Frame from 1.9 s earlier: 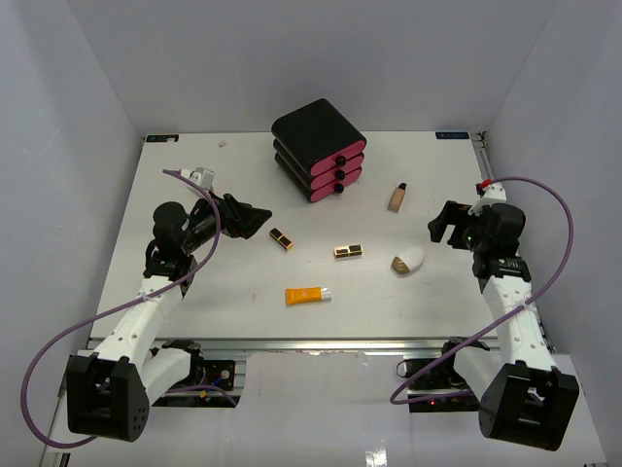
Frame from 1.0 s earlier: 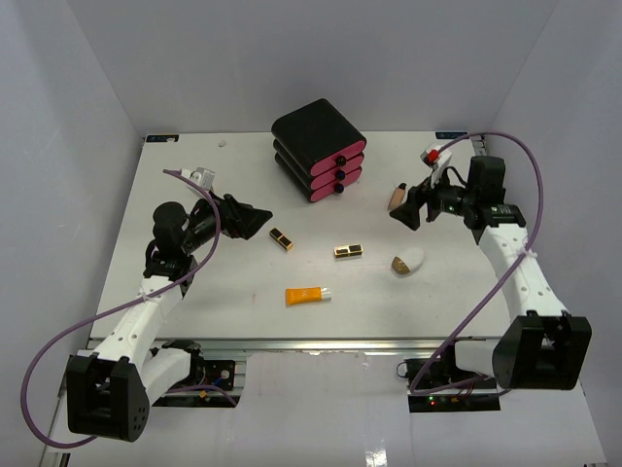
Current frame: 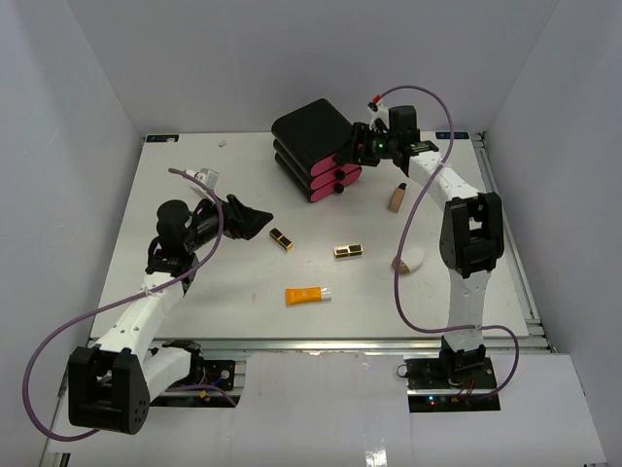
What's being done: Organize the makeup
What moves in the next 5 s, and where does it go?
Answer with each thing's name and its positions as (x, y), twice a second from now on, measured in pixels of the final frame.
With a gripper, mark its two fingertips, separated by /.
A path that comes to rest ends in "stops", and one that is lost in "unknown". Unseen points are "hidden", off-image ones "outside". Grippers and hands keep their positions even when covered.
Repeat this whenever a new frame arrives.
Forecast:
pink top drawer with black knob: (337, 158) (337, 158) (343, 163) (345, 167) (347, 168) stops
robot's left gripper: (253, 209)/(271, 215) (253, 209)/(271, 214) (253, 209)/(271, 214) (253, 208)/(271, 214) (251, 209)/(270, 214) (240, 205)/(263, 204) (204, 208)/(230, 200) (197, 196)/(223, 192) (196, 189)/(220, 184) (200, 186)/(217, 182) (207, 189)/(219, 187)
robot's right gripper: (334, 159)/(347, 161) (337, 160)/(343, 162) (352, 173)/(359, 174) (355, 180)/(362, 181) (353, 179)/(372, 180) (365, 210)/(377, 197) (380, 237)/(388, 213) (384, 236)/(393, 211) (390, 233)/(399, 209) stops

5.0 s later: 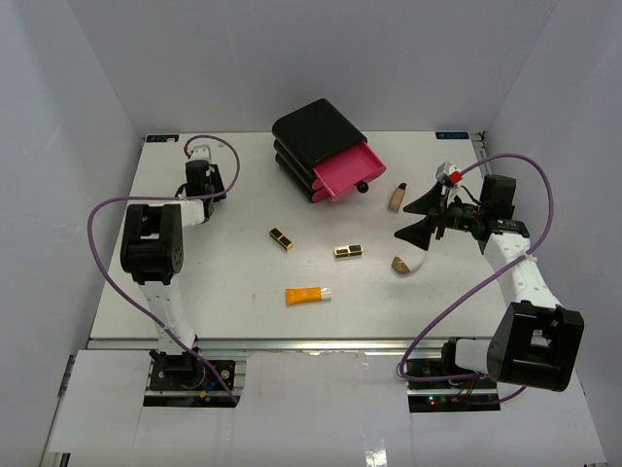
foundation bottle with pump cap: hidden (272, 172) hidden hidden (344, 187) (345, 188) (348, 192) stops
robot's left gripper: (208, 189)/(220, 187) (261, 167)/(273, 165) (323, 164)/(337, 167) (329, 176)/(342, 181) (328, 169)/(347, 178) (332, 165)/(354, 174) (337, 147)/(358, 155) (294, 200)/(315, 206) (270, 249)/(291, 250) stops
robot's right gripper: (394, 232)/(403, 209) (395, 230)/(404, 208) (397, 230)/(406, 208) (398, 230)/(407, 208) (399, 230)/(408, 208) (399, 230)/(408, 208) (400, 231)/(409, 210) (372, 219)/(388, 199) (346, 202)/(367, 184) (344, 194)/(359, 183) (347, 190)/(355, 185)

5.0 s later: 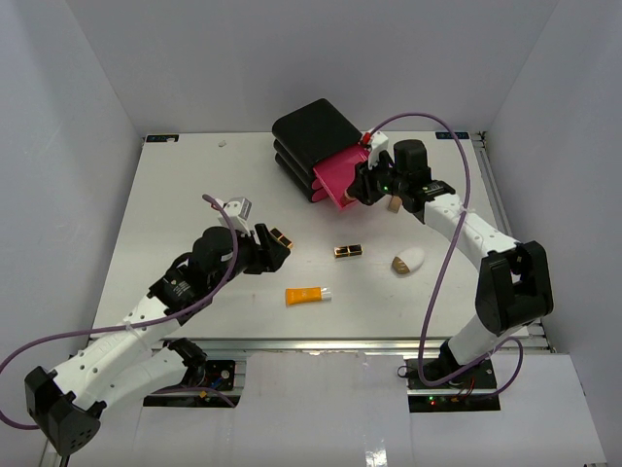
foundation bottle with pump cap: (351, 192) (360, 180) (352, 176) (351, 184) stops
beige foundation tube with black cap: (398, 197) (398, 197) (398, 197) (398, 197) (398, 197) (398, 197) (399, 198) (400, 198) (402, 198) (417, 190) (372, 162)
robot's left gripper: (269, 249)/(289, 249) (269, 249)/(289, 249) (270, 250)/(290, 250) (270, 249)/(291, 250) (270, 245)/(293, 247) (265, 220)/(296, 229) (252, 229)/(283, 239) stops
robot's right gripper: (348, 190)/(355, 185) (362, 170)/(367, 168) (357, 164)/(360, 164) (350, 170)/(358, 172) (361, 156)/(374, 152) (397, 193)/(417, 196) (394, 200)/(413, 206) (389, 197)/(407, 203) (398, 198)/(408, 202) (411, 195)/(422, 197) (376, 167)/(386, 162)

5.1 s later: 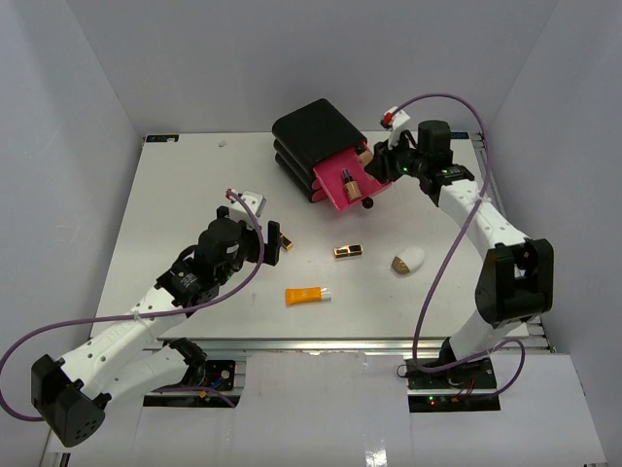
pink top drawer with black knob: (352, 176) (352, 176) (352, 176) (352, 176) (352, 176) (352, 176) (352, 175) (348, 162) (342, 156) stops
foundation bottle with pump cap: (351, 185) (351, 185) (350, 187) (350, 187) (350, 187) (350, 187) (349, 184) (342, 164) hidden hidden hidden
beige foundation tube with black cap: (365, 158) (360, 166) (364, 178) (364, 178) (364, 178) (364, 178) (365, 176) (356, 153) hidden hidden hidden
robot's right gripper: (366, 168)/(375, 161) (360, 176)/(368, 170) (358, 175)/(371, 166) (368, 220)/(370, 205) (378, 249)/(377, 239) (369, 234)/(367, 222) (369, 216)/(367, 204) (364, 194)/(365, 181) (349, 167)/(349, 153) (342, 163)/(346, 146) (337, 163)/(344, 147)

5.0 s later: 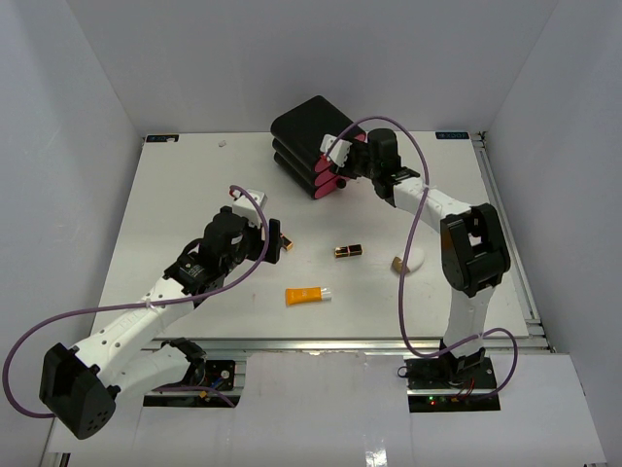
pink middle drawer with black knob: (339, 167) (339, 167) (339, 167) (339, 167) (339, 167) (339, 167) (339, 167) (339, 169) (345, 175) (348, 178) (349, 179)
robot's left gripper: (251, 230)/(281, 239) (251, 229)/(281, 239) (249, 229)/(279, 237) (248, 228)/(278, 237) (248, 229)/(278, 237) (249, 230)/(279, 238) (249, 230)/(279, 238) (249, 230)/(279, 238) (252, 230)/(281, 239) (258, 233)/(286, 241) (268, 249)/(294, 244)
robot's right gripper: (337, 163)/(343, 146) (354, 156)/(369, 136) (353, 177)/(367, 172) (344, 169)/(355, 169) (339, 168)/(348, 170) (339, 167)/(344, 168) (339, 170)/(345, 172) (339, 172)/(343, 173) (356, 192)/(360, 193) (356, 196)/(367, 197) (378, 206)/(392, 194)

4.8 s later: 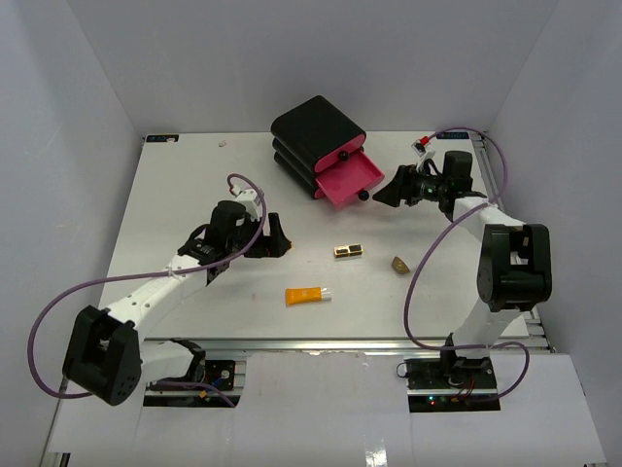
black and gold lipstick: (281, 239) (281, 239) (282, 240) (285, 241) hidden hidden hidden (357, 184) hidden (354, 185) (354, 185)
robot's left gripper: (263, 244)/(290, 245) (268, 249)/(291, 235) (272, 242)/(288, 231) (275, 239)/(282, 235) (305, 226)/(313, 227) (342, 153)/(349, 157) (355, 168)/(361, 172) (353, 159)/(368, 169) (350, 165)/(371, 179) (251, 216)/(279, 225) (239, 221)/(269, 229)
robot's right gripper: (372, 197)/(386, 193) (381, 230)/(392, 211) (390, 232)/(402, 212) (395, 230)/(407, 210) (396, 234)/(407, 214) (397, 234)/(409, 214) (399, 233)/(410, 213) (401, 232)/(412, 213) (389, 255)/(395, 226) (357, 282)/(349, 252) (350, 263)/(346, 243)

